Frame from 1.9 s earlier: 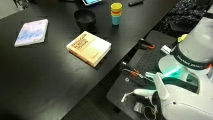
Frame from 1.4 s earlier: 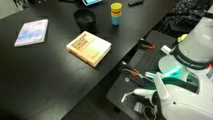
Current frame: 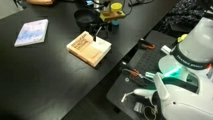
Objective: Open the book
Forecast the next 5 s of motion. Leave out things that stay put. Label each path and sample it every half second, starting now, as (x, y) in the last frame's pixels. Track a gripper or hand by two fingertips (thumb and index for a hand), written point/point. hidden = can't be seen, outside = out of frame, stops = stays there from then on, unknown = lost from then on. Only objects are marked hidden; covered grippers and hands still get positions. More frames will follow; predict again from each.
tan hardcover book: (89, 49) (89, 49) (89, 49) (88, 48) (87, 47) (86, 46) (85, 46) (83, 51) (81, 56) (80, 59) (80, 59)
human hand: (51, 1)/(52, 3) (56, 1)/(57, 4) (60, 1)/(61, 3) (60, 0)/(61, 2) (60, 0)/(62, 2) outside outside outside outside outside outside
gripper: (106, 38)/(95, 41) (106, 42)/(96, 45) (103, 42)/(93, 45) (100, 40)/(91, 45) (95, 36)/(87, 42) (86, 36)/(77, 43) (81, 43)/(69, 50) (79, 45)/(65, 51) (78, 73)/(62, 85) (83, 69)/(72, 81) (84, 41)/(77, 50)

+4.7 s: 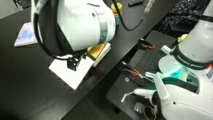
gripper: (83, 60)/(75, 71) (88, 34)/(81, 43) (94, 30)/(86, 38) (91, 32)/(82, 39) (97, 34)/(88, 39) (99, 37)/(89, 41) (100, 39)/(90, 43) (100, 40)/(90, 43) (99, 40)/(89, 43) (93, 42)/(82, 46) (86, 43)/(76, 49)

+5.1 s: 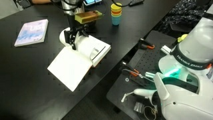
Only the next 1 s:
gripper: (86, 44)/(75, 49) (86, 52)/(72, 58) (89, 65)/(75, 70)

